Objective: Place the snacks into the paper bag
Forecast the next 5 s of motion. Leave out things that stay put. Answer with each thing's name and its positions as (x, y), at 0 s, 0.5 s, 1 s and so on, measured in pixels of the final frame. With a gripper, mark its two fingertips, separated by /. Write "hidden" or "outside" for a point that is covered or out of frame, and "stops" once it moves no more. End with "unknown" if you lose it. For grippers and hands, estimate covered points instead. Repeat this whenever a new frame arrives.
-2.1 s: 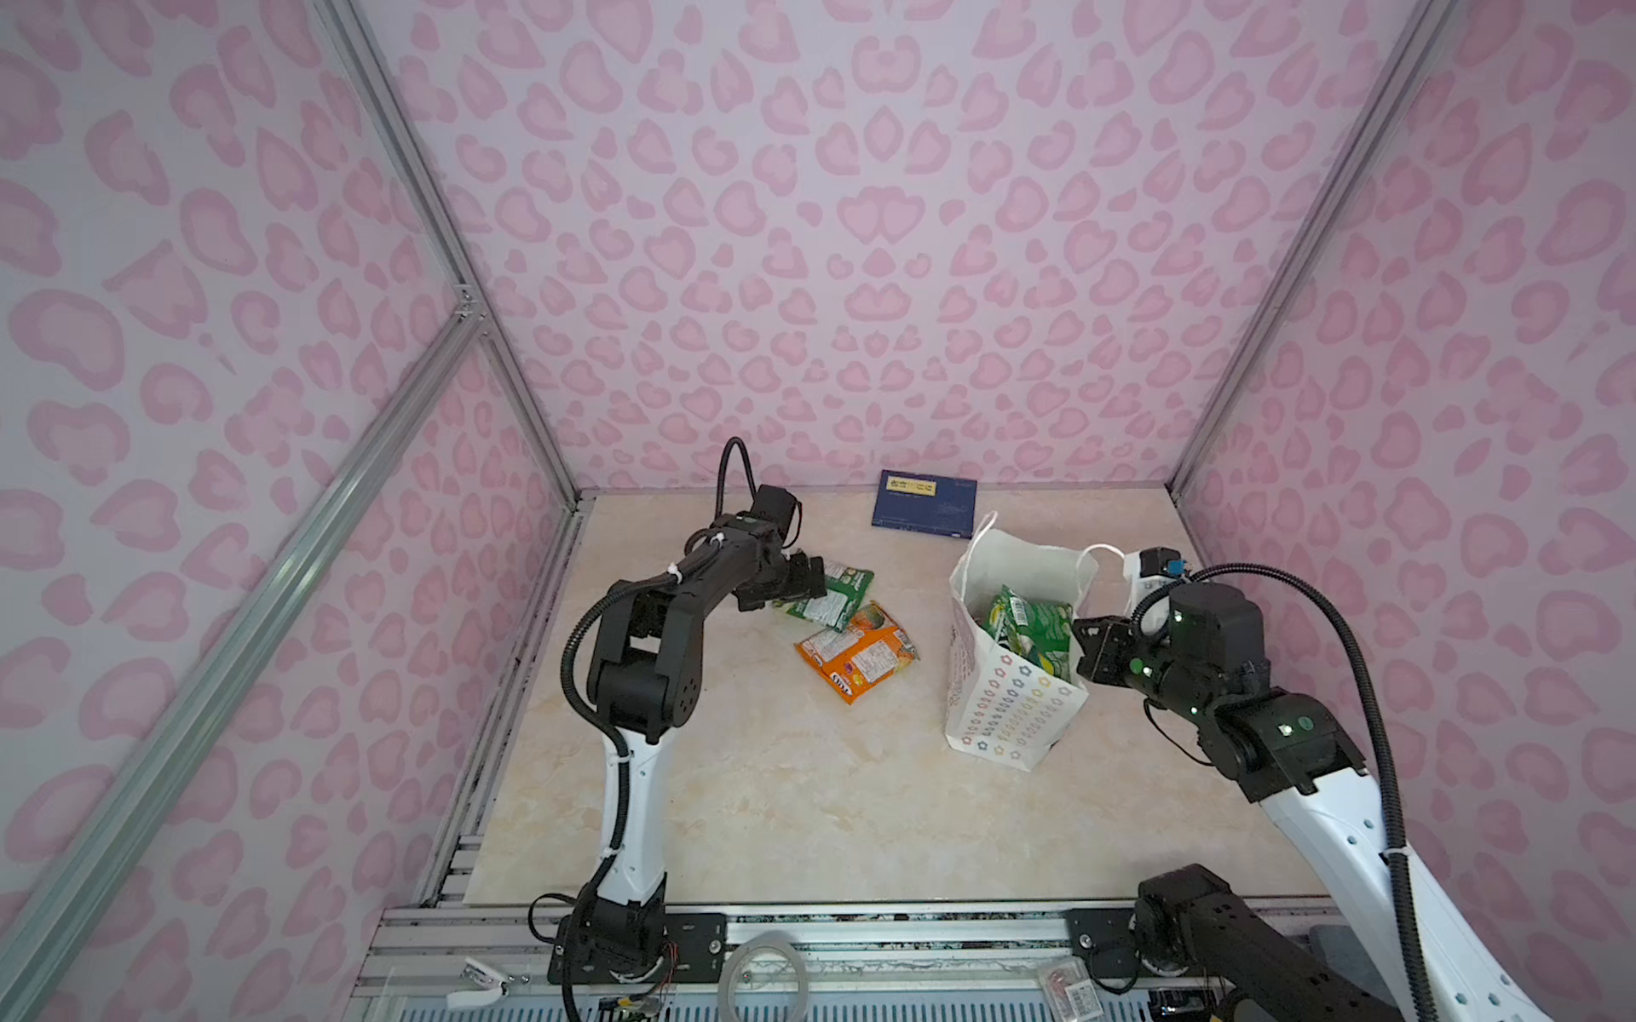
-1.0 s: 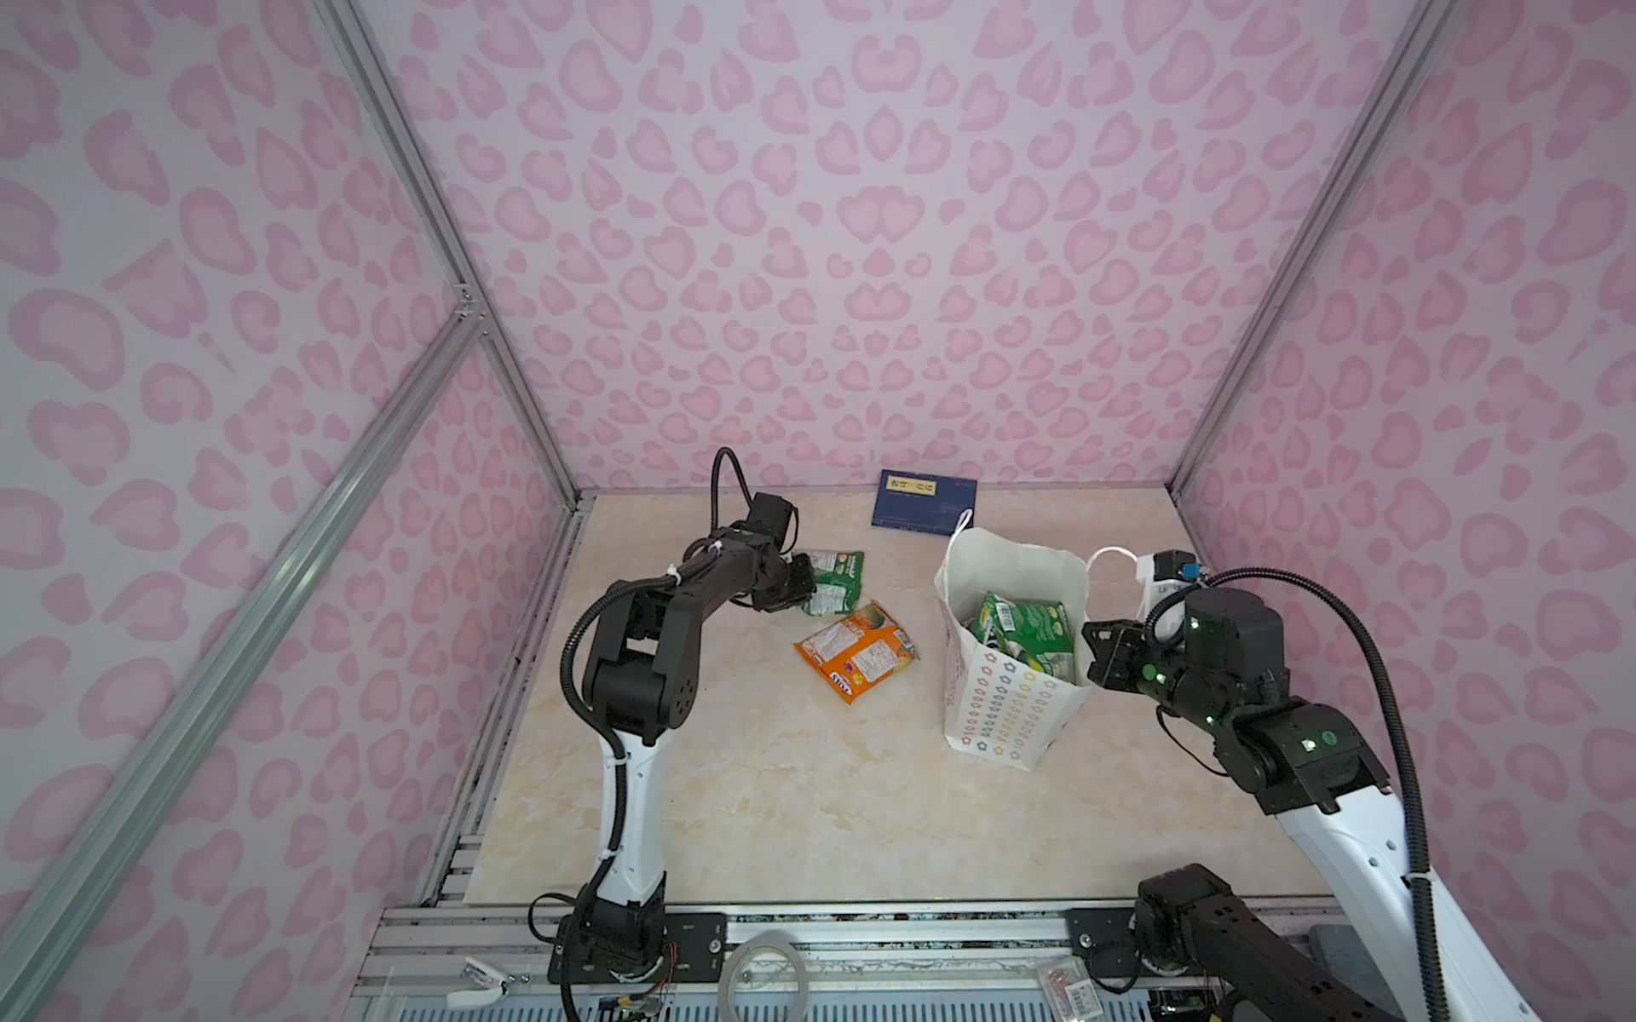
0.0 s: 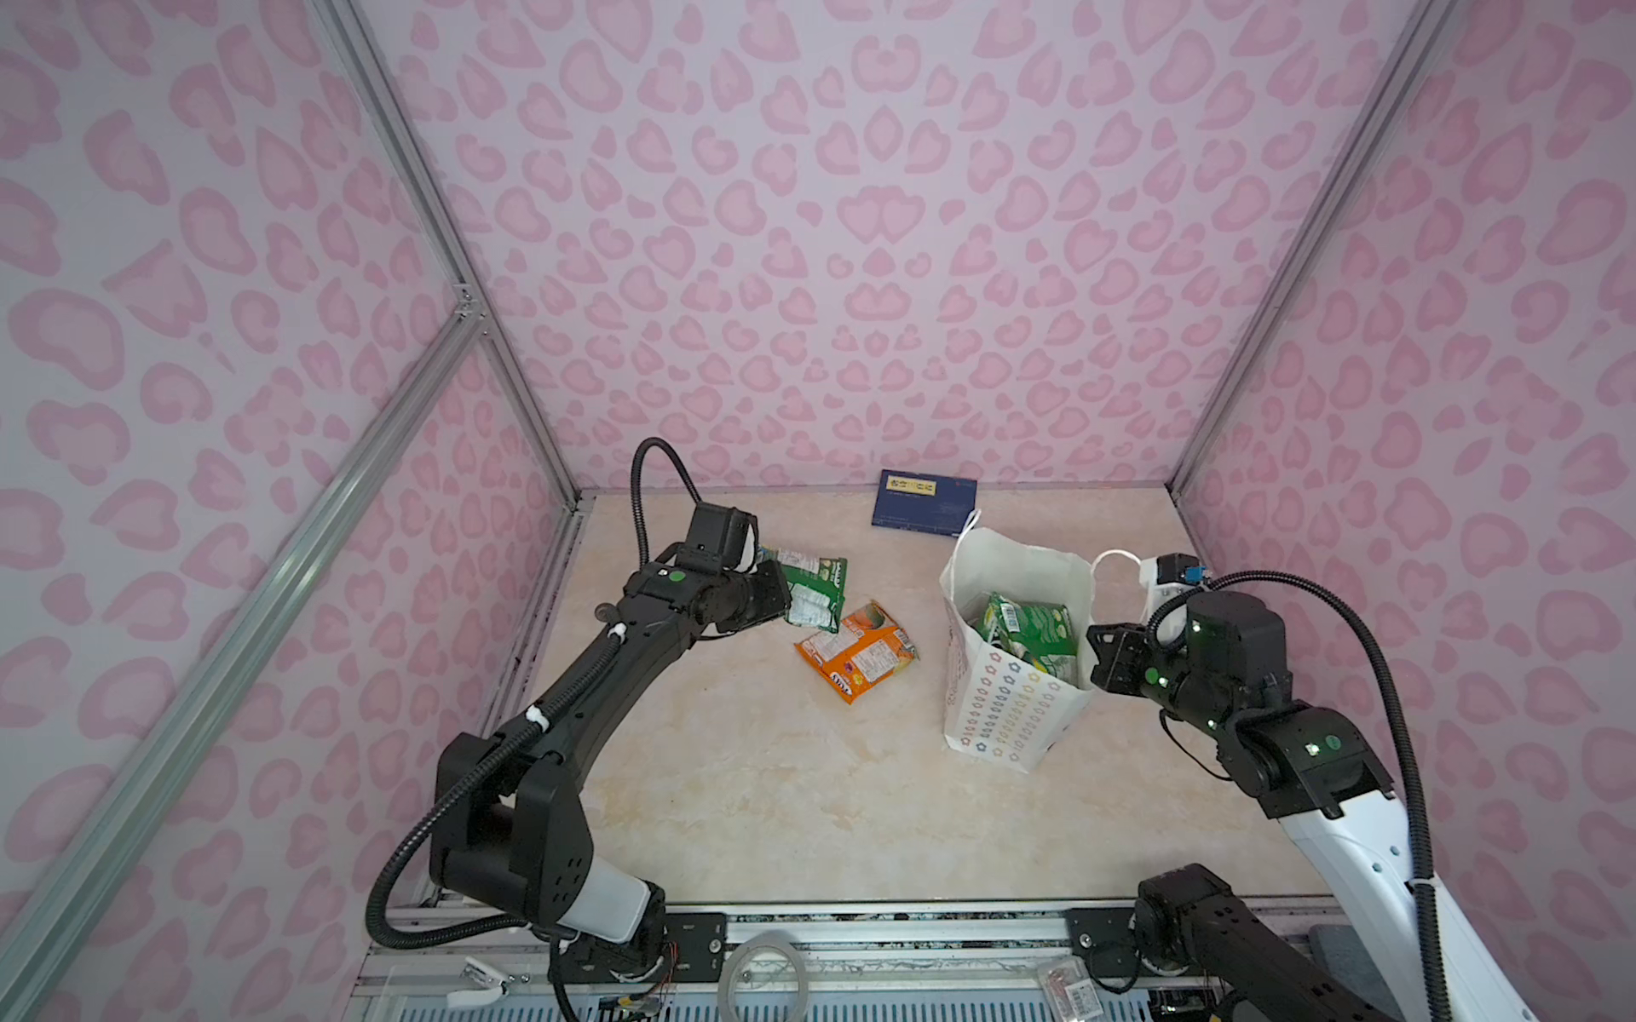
green snack packet: (810, 590) (858, 560) (947, 537) (1026, 568) (1047, 612) (1051, 629) (1053, 639) (1044, 629) (1039, 626) (1041, 632) (1043, 639)
robot's left gripper: (782, 599)/(791, 596) (805, 584)/(814, 582) (901, 545)/(912, 547) (1018, 549)/(1031, 553) (1014, 584)/(1025, 589) (1021, 611)/(1032, 617) (1020, 621)/(1041, 632) (1002, 598)/(1074, 635) (876, 567)/(949, 581) (931, 561)/(979, 571) (1003, 594)/(1005, 595)

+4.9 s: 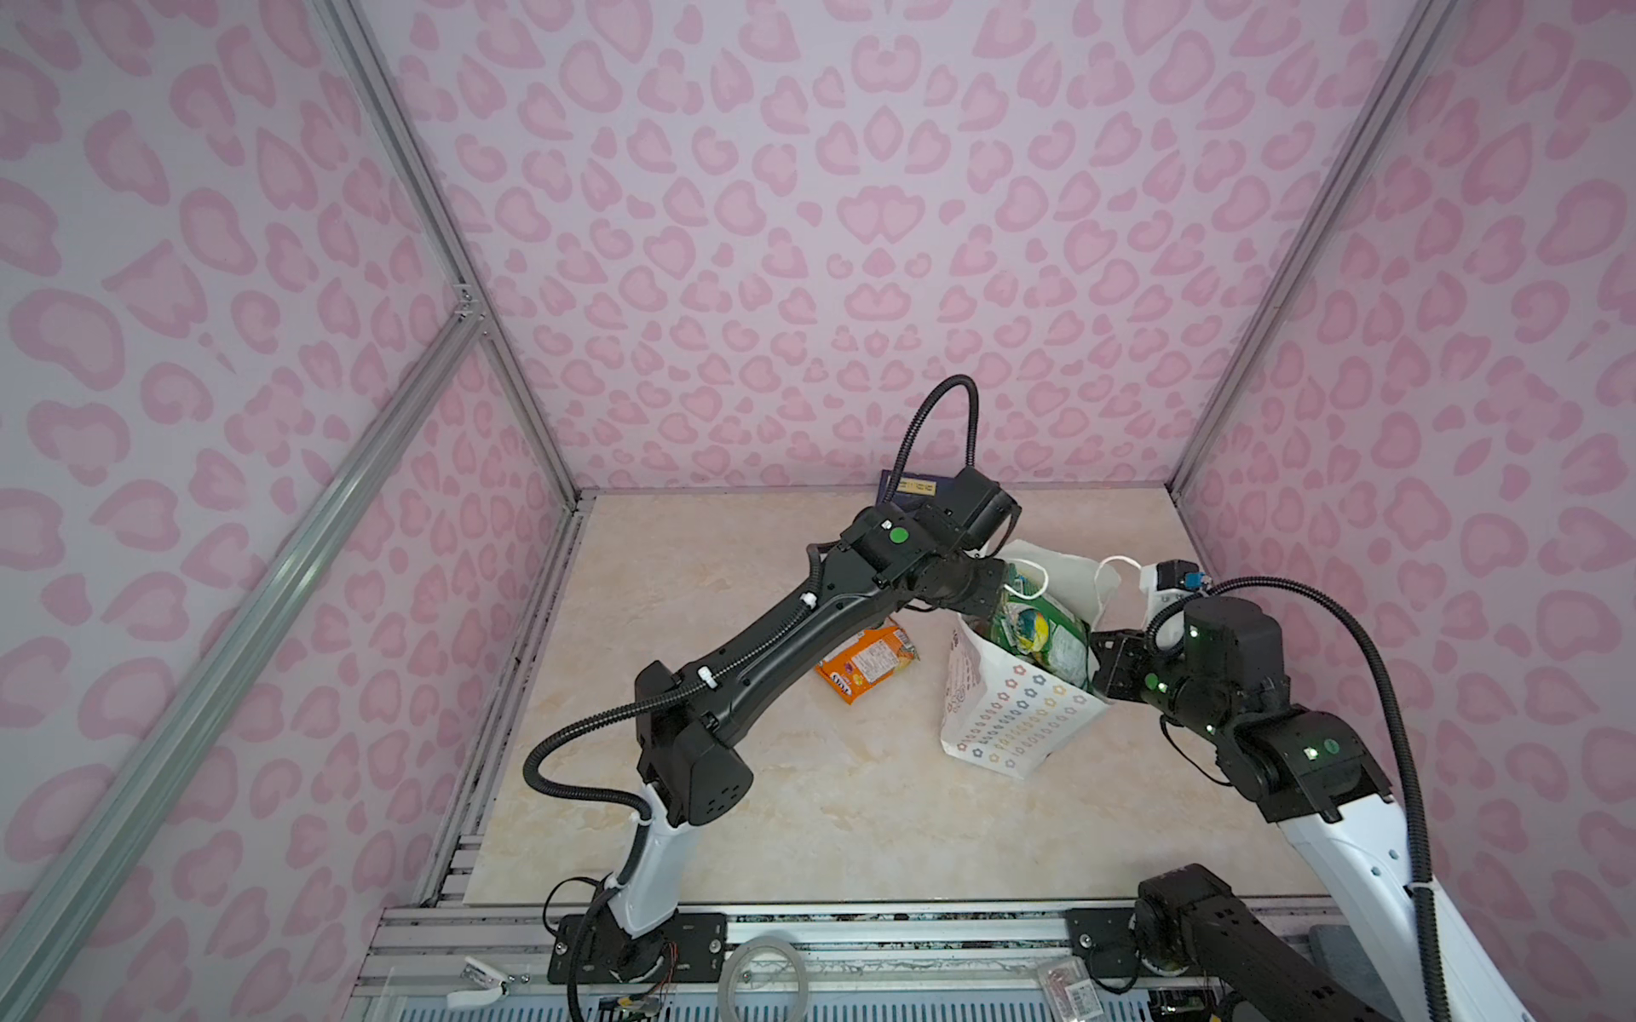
green snack packet: (1043, 636) (1028, 637) (1017, 642) (978, 654) (972, 650) (1003, 635) (1028, 623) (1018, 617) stops
white dotted paper bag: (1025, 662) (1018, 666) (1016, 673) (978, 691) (966, 687) (992, 666) (1012, 649) stops
robot's left gripper: (982, 589)/(984, 590) (980, 592)/(982, 592) (967, 593)/(988, 598) (919, 578)/(993, 599) (923, 575)/(992, 588) (953, 567)/(1021, 572) (953, 566)/(1022, 570) (822, 605)/(880, 605) (799, 677)/(839, 650) (834, 669)/(864, 643) (854, 661)/(868, 648)
robot's right gripper: (1089, 638)/(1091, 638) (1086, 618)/(1088, 618) (1092, 628)/(1094, 628) (1094, 633)/(1096, 633) (1078, 623)/(1081, 624) (1077, 610)/(1079, 611) (1068, 606)/(1069, 607) (1072, 606)/(1074, 607) (1078, 610)/(1080, 611) stops

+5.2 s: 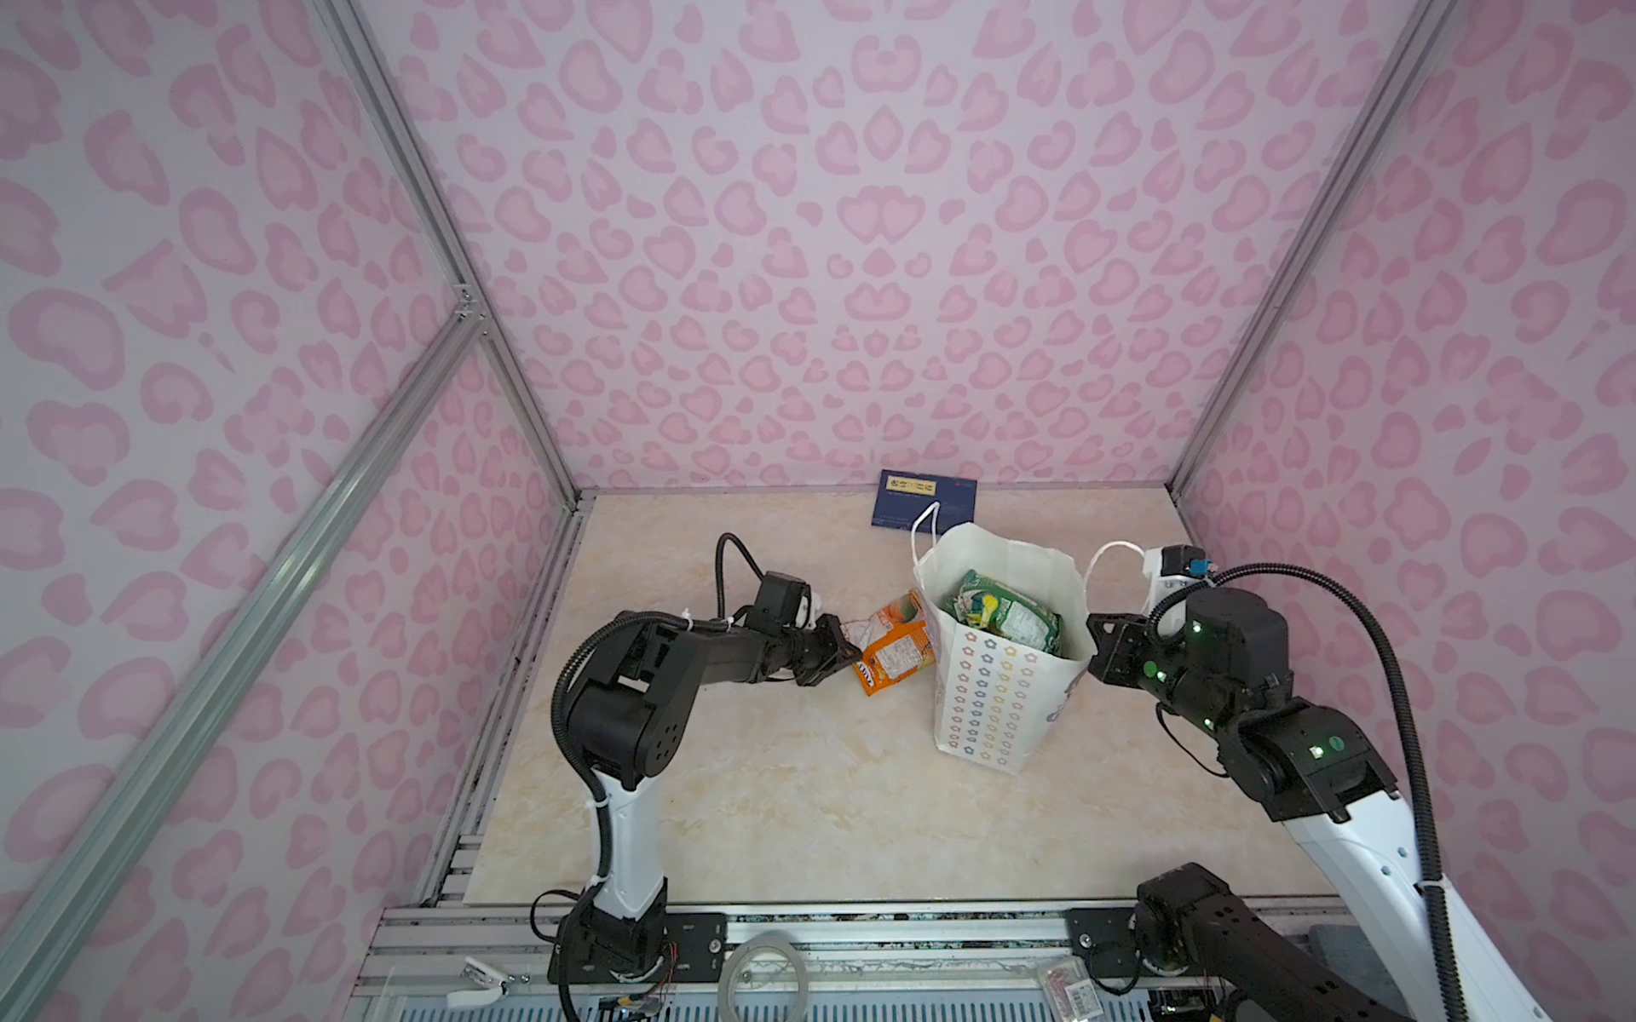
orange snack packet: (889, 641) (864, 621) (782, 560) (878, 515) (988, 522) (1030, 569) (1025, 621) (1038, 641) (1033, 654) (1037, 652) (1035, 640)
robot's left gripper: (861, 656)/(862, 656) (849, 615)/(850, 614) (773, 564)/(774, 563) (831, 523)/(832, 524) (982, 519)/(983, 519) (1026, 571)/(1028, 572) (1013, 614)/(1015, 615) (1032, 622)/(1034, 622) (1027, 621)/(1035, 624) (978, 608)/(1041, 627) (1020, 548)/(1087, 572)

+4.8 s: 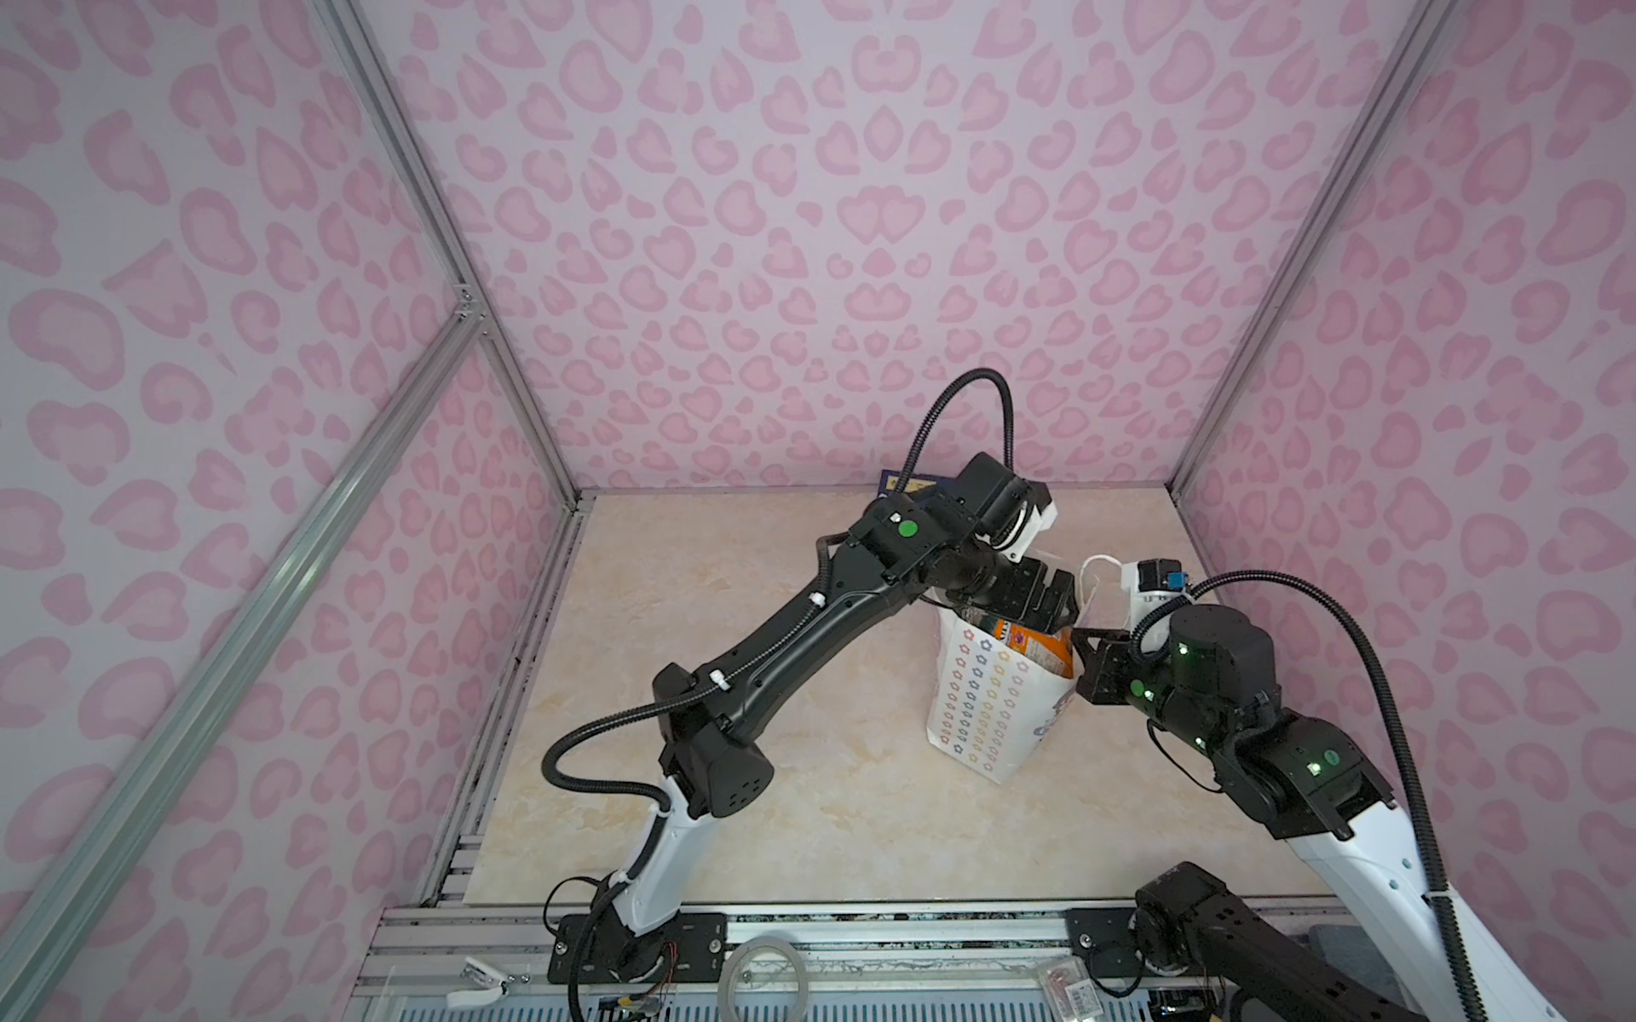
green snack packet: hidden hidden (992, 611) (947, 607) (879, 610) (874, 623) stops
orange snack packet: (1035, 644) (1034, 634) (1034, 629) (988, 617) (921, 607) (920, 620) stops
white dotted paper bag: (1002, 659) (1004, 658) (1006, 657) (971, 656) (921, 657) stops
robot's left gripper: (1009, 594)/(1075, 614) (943, 527)/(1017, 556) (914, 504)/(965, 517) (936, 521)/(937, 522) (865, 534)/(867, 535) (862, 549)/(863, 549) (849, 550)/(888, 550) (824, 551)/(892, 553) (802, 567)/(871, 576) (694, 598)/(770, 597) (591, 667)/(660, 637)
robot's right gripper: (1072, 633)/(1074, 633) (1073, 634)/(1075, 634) (1078, 638)/(1080, 638) (1068, 620)/(1070, 620) (985, 577)/(987, 577) (964, 595)/(966, 595) (957, 594)/(987, 593) (959, 578)/(1019, 582) (997, 560)/(1063, 567) (1092, 554)/(1170, 568) (1133, 618)/(1201, 651)

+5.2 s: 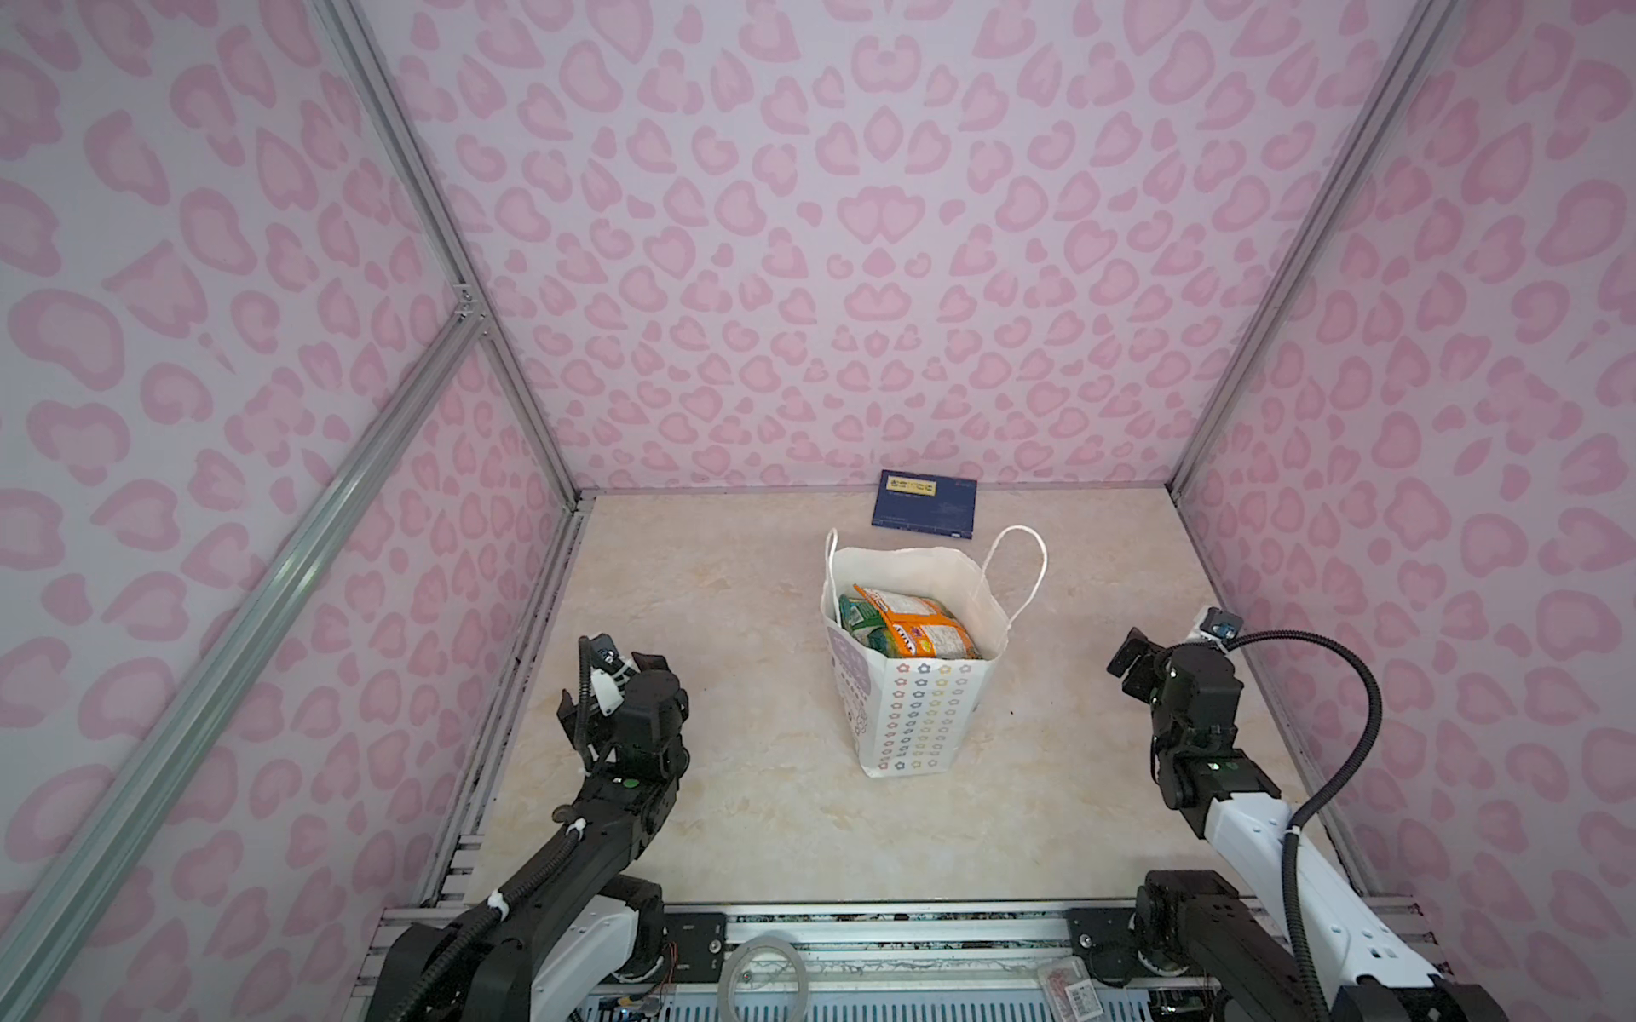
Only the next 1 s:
robot's left gripper: (569, 690)/(634, 656) (601, 654)/(665, 635) (606, 633)/(669, 617)
robot's right gripper: (1134, 632)/(1201, 663) (1108, 644)/(1176, 663) (1083, 610)/(1149, 619)

